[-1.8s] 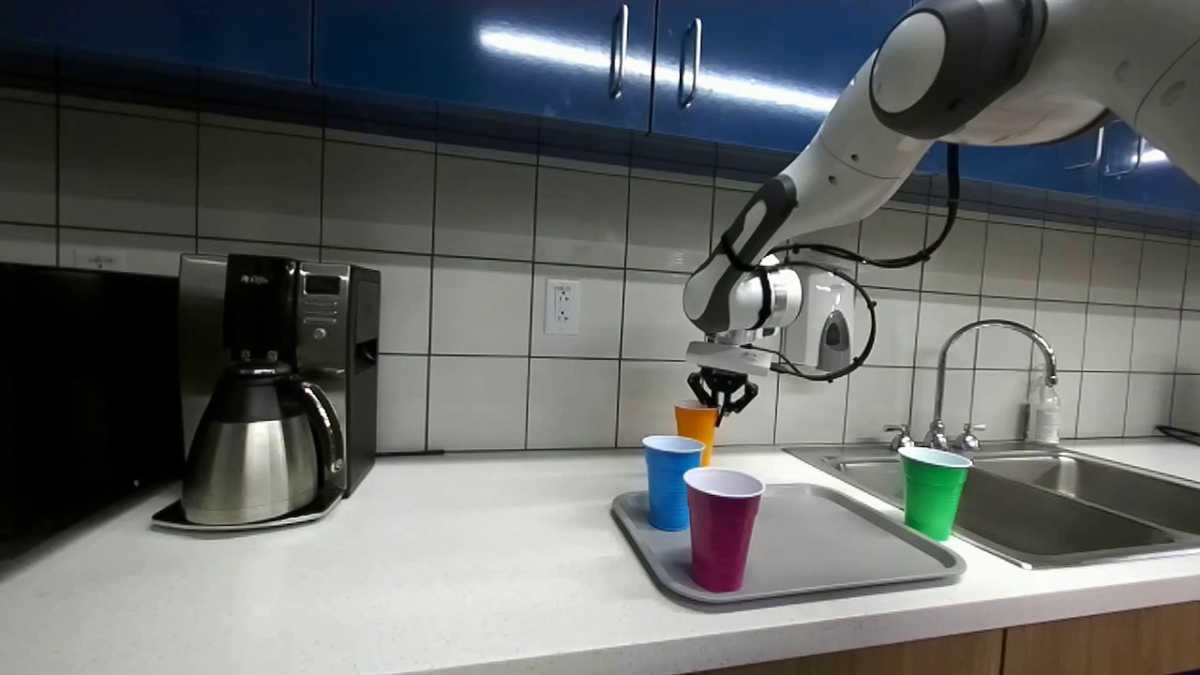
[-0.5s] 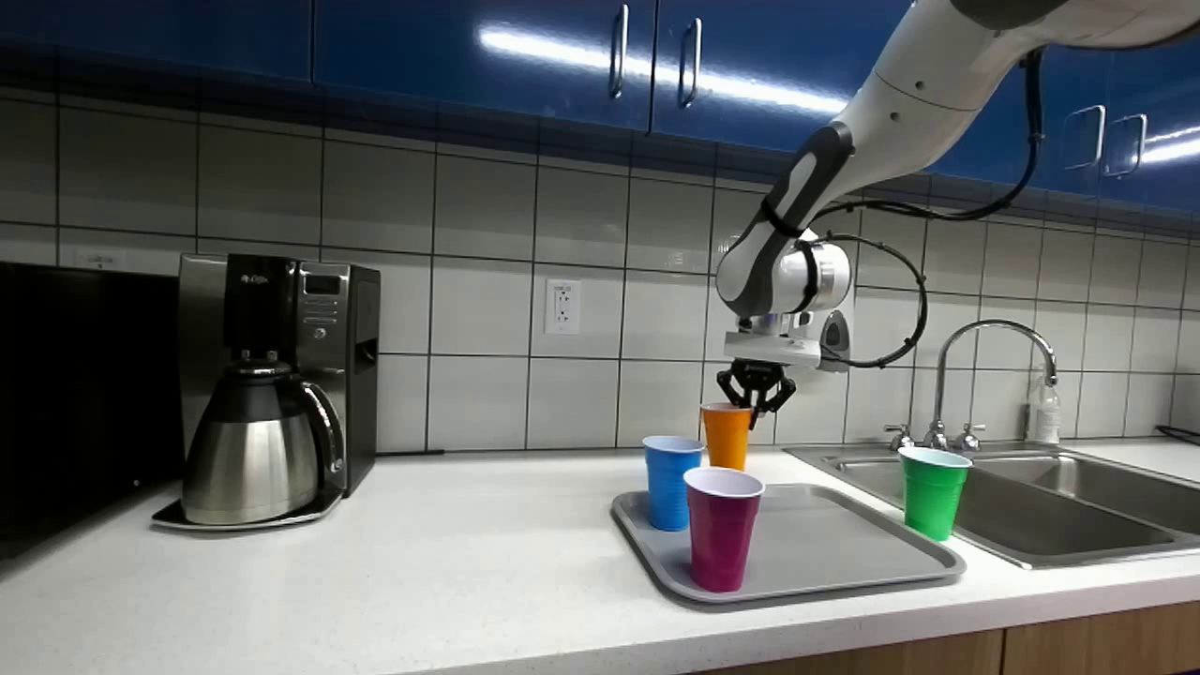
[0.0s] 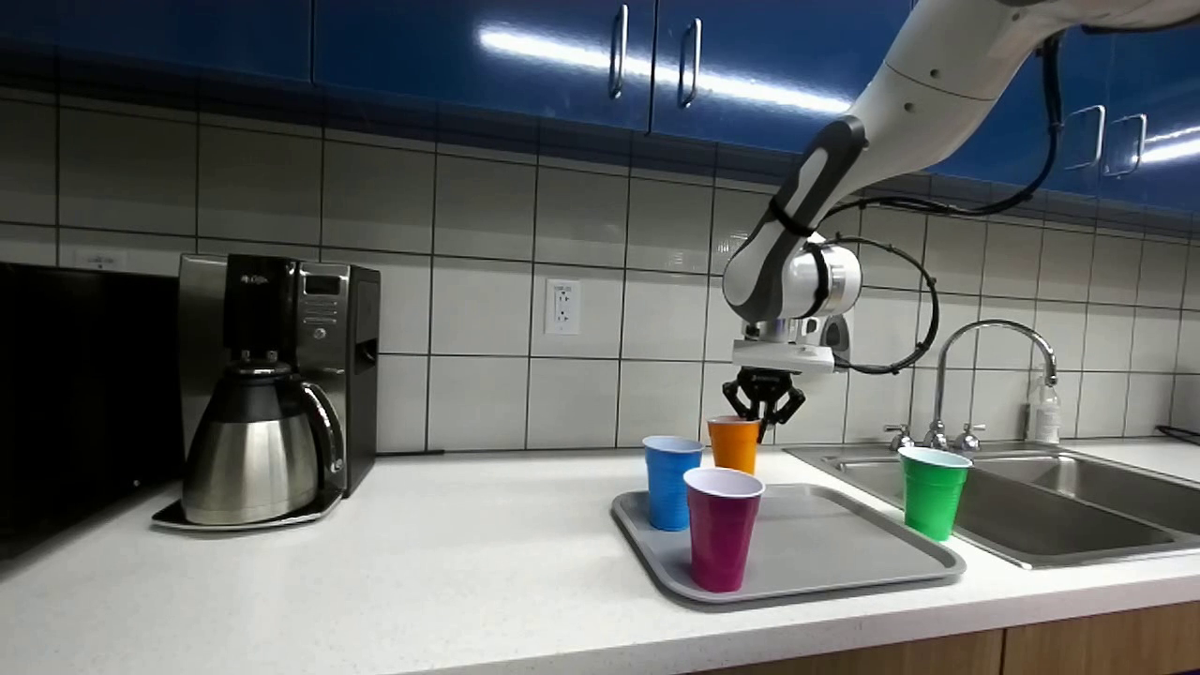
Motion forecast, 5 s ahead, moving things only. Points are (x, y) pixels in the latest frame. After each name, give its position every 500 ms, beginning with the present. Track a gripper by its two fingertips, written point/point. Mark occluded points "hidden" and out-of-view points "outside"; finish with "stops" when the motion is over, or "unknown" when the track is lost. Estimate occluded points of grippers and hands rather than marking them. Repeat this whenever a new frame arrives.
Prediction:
gripper: (759, 441)/(756, 441) (757, 456)/(754, 456) (757, 458)/(753, 458) (773, 457)/(738, 456) (782, 431)/(728, 430) (794, 413)/(741, 411) (837, 404)/(782, 404) (875, 417)/(816, 417) (904, 430)/(843, 429) (920, 434)/(858, 431) (933, 443)/(870, 440)

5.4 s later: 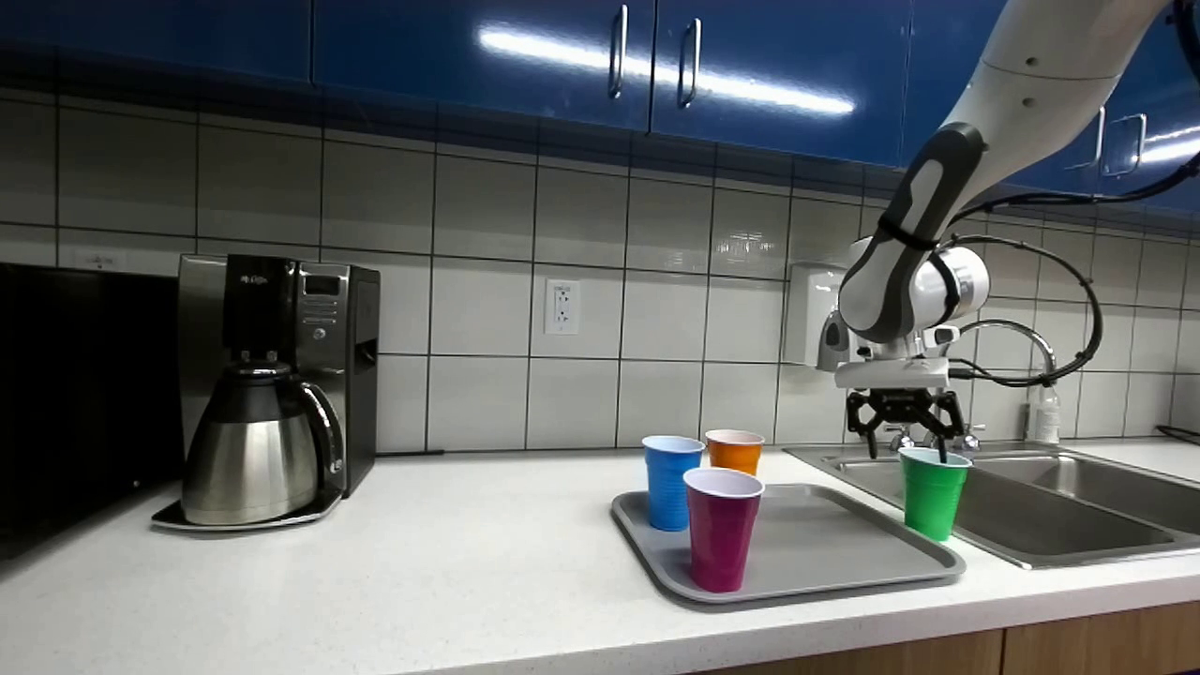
green plastic cup: (932, 491) (932, 491) (924, 479) (916, 467) (907, 457) (892, 464) (877, 471) (888, 483) (893, 493) (896, 500) (898, 502)
gripper: (942, 459)/(877, 457) (936, 472)/(888, 471) (916, 477)/(906, 477) (903, 470)/(901, 470) (880, 438)/(878, 438) (851, 439)/(850, 439) (851, 456)/(850, 456) (861, 469)/(859, 469) (864, 478)/(862, 478) (870, 484)/(856, 486) (880, 473)/(831, 480)

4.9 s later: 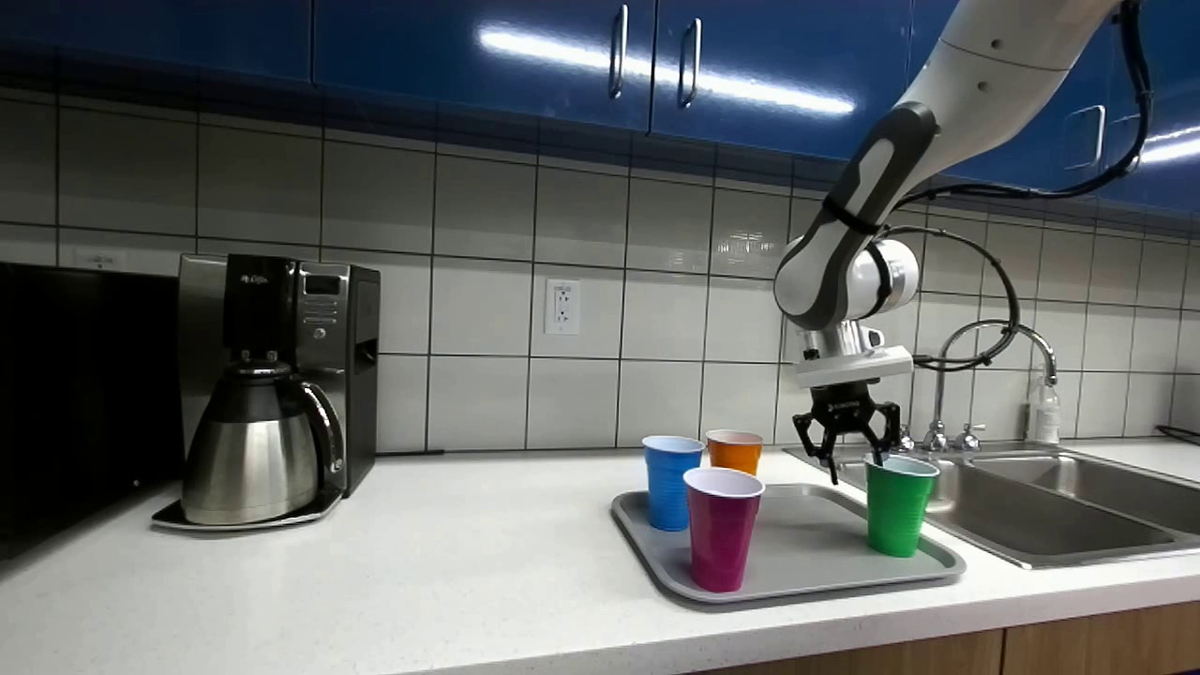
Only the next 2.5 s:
gripper: (879, 478)/(838, 483) (881, 456)/(818, 464) (871, 433)/(810, 440) (864, 420)/(804, 428) (863, 423)/(802, 431) (854, 420)/(793, 429)

